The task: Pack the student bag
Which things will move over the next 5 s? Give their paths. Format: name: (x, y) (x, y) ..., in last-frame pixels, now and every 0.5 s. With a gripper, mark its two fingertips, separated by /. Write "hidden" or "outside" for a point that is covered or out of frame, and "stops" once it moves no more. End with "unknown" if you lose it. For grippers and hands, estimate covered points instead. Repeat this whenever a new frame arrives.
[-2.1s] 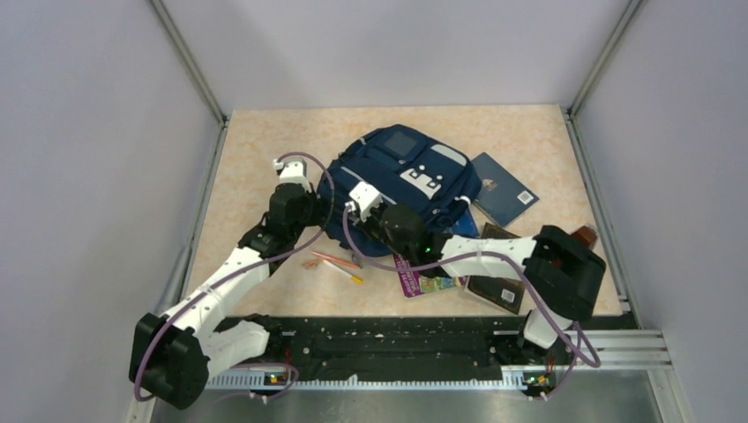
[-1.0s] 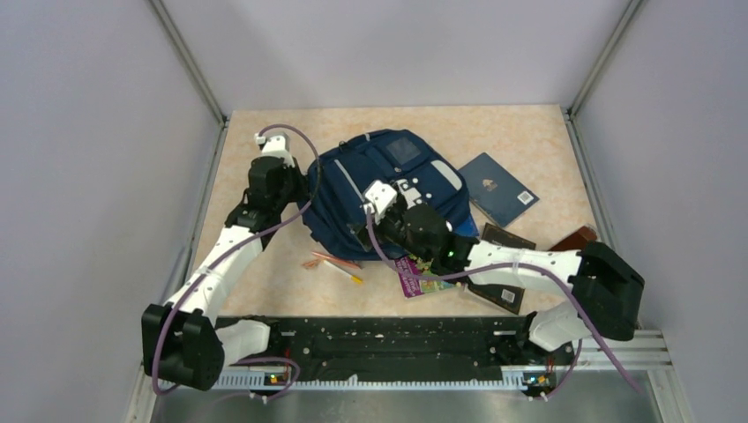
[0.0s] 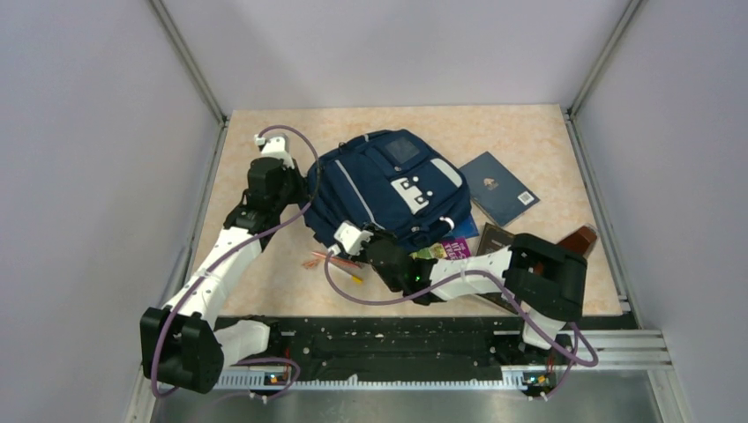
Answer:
navy blue backpack: (387, 194) (386, 196) (385, 200) (384, 204) (383, 211) (384, 216) (383, 217) (382, 219) (381, 223) (371, 220) (352, 210)
robot's left gripper: (306, 182)/(306, 182) (301, 170)/(301, 170) (312, 167)/(312, 167) (308, 169)/(308, 169) (317, 177)/(317, 177) (322, 176)/(328, 180) (270, 157)/(304, 164) (323, 184)/(346, 212) (336, 188)/(354, 221) (352, 196)/(352, 196) (321, 177)/(321, 177)
robot's right gripper: (363, 233)/(370, 223) (388, 188)/(389, 187) (410, 182)/(411, 180) (411, 192)/(412, 190) (409, 200)/(410, 198) (408, 197)/(409, 195) (407, 192)/(408, 190) (398, 198)/(399, 196) (394, 208)/(395, 205) (394, 202)/(395, 199) (365, 160)/(371, 151)

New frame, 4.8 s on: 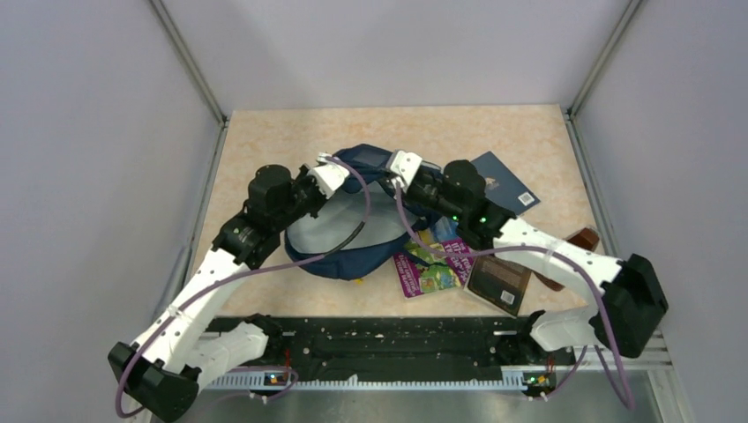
navy blue backpack: (358, 213) (343, 207) (337, 204) stops
dark brown paperback book: (500, 270) (500, 270) (500, 270) (500, 270) (500, 270) (504, 273) (503, 271) (482, 238) (429, 205) (382, 214) (365, 235)
robot's left gripper: (332, 182)/(332, 182) (313, 172)/(313, 172) (313, 179)/(313, 179) stops
robot's right gripper: (379, 173)/(380, 171) (374, 152)/(404, 132) (448, 186)/(486, 186) (469, 243)/(504, 248) (480, 247)/(510, 253) (483, 249)/(507, 254) (498, 250)/(499, 250) (488, 212)/(489, 213) (431, 175)/(431, 175) (385, 193)/(386, 193) (367, 217)/(367, 218)

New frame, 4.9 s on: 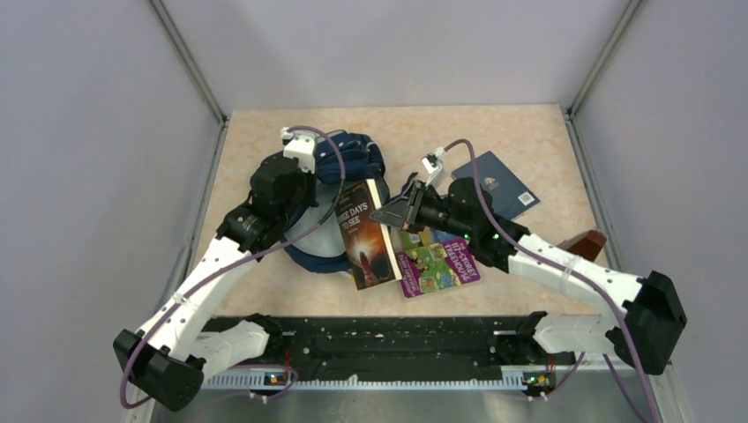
dark brown paperback book: (368, 235) (354, 235) (349, 216) (348, 200) (340, 187) (334, 180) (333, 181) (335, 184) stops
robot's right gripper: (371, 215)/(372, 216) (358, 215)/(358, 215) (357, 192)/(357, 192) (363, 184)/(363, 184) (354, 170)/(354, 170) (350, 161)/(350, 161) (345, 162)/(350, 166) (343, 161)/(368, 170) (389, 169)/(420, 175) (454, 226)/(485, 234) (454, 268)/(483, 278)

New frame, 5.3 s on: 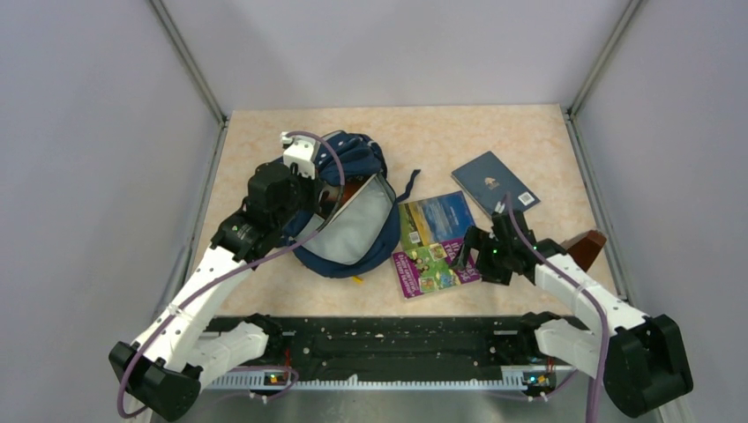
purple and green book: (435, 268) (432, 269) (424, 271) (420, 272) (421, 272) (423, 271) (446, 245) (434, 215) (372, 217) (356, 226) (351, 228)
robot's right gripper: (451, 266)/(480, 278) (449, 262)/(474, 276) (453, 270)/(465, 283) (452, 266)/(458, 276) (449, 268)/(454, 277) (455, 271)/(455, 272) (468, 241)/(469, 241) (463, 199)/(464, 200) (401, 207)/(402, 207) (373, 208)/(373, 208) (363, 206)/(363, 206)

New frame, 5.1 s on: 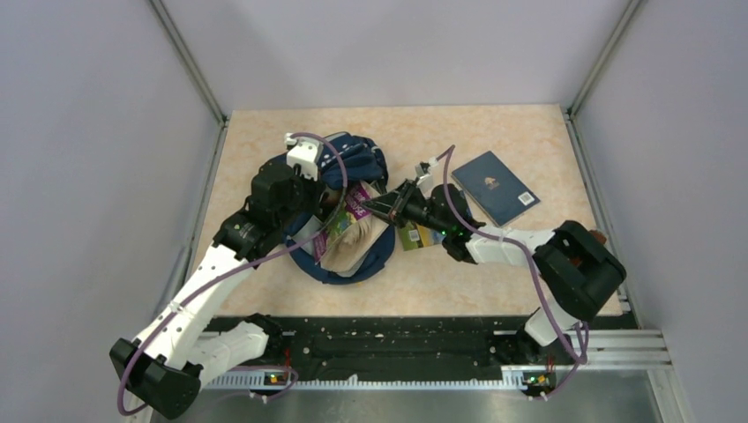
purple and green book: (351, 228) (340, 216) (345, 199) (346, 182) stops
blue and yellow landscape-cover book: (437, 221) (437, 221) (437, 221) (437, 221) (437, 221) (437, 221) (437, 221) (437, 221) (430, 224) (420, 228) (413, 231)
robot's right gripper: (361, 205)/(361, 206) (352, 195)/(353, 196) (356, 191)/(356, 191) (346, 180)/(347, 180) (351, 182)/(364, 187) (367, 184)/(391, 185) (439, 191)/(464, 193) (450, 200)/(469, 203) (445, 203)/(458, 204) (437, 205)/(445, 206) (431, 215)/(436, 215)

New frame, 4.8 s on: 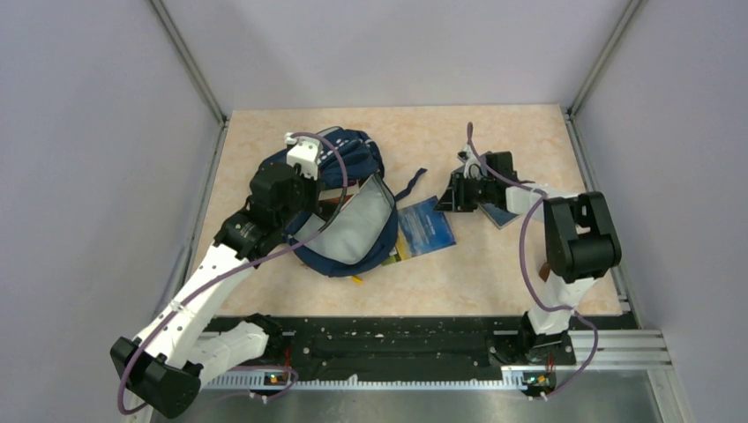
blue and yellow landscape-cover book: (414, 231) (411, 231) (429, 211) (436, 194) (428, 179) (419, 173) (412, 178) (412, 188) (413, 194) (402, 200) (402, 204)
robot's left gripper: (320, 184)/(320, 184) (320, 183)/(320, 183) (320, 183)/(320, 183) (324, 175)/(352, 194) (392, 202)/(406, 236) (406, 194)/(420, 228) (401, 181)/(419, 211) (417, 203)/(417, 203) (405, 215)/(405, 215) (393, 215)/(393, 215) (390, 216)/(390, 216)
robot's right gripper: (433, 210)/(439, 210) (428, 217)/(428, 217) (440, 189)/(440, 189) (445, 166)/(445, 166) (437, 158)/(437, 158) (423, 155)/(423, 155) (415, 162)/(415, 162) (407, 169)/(407, 169) (397, 171)/(411, 171) (404, 189)/(428, 181) (428, 212)/(450, 189)

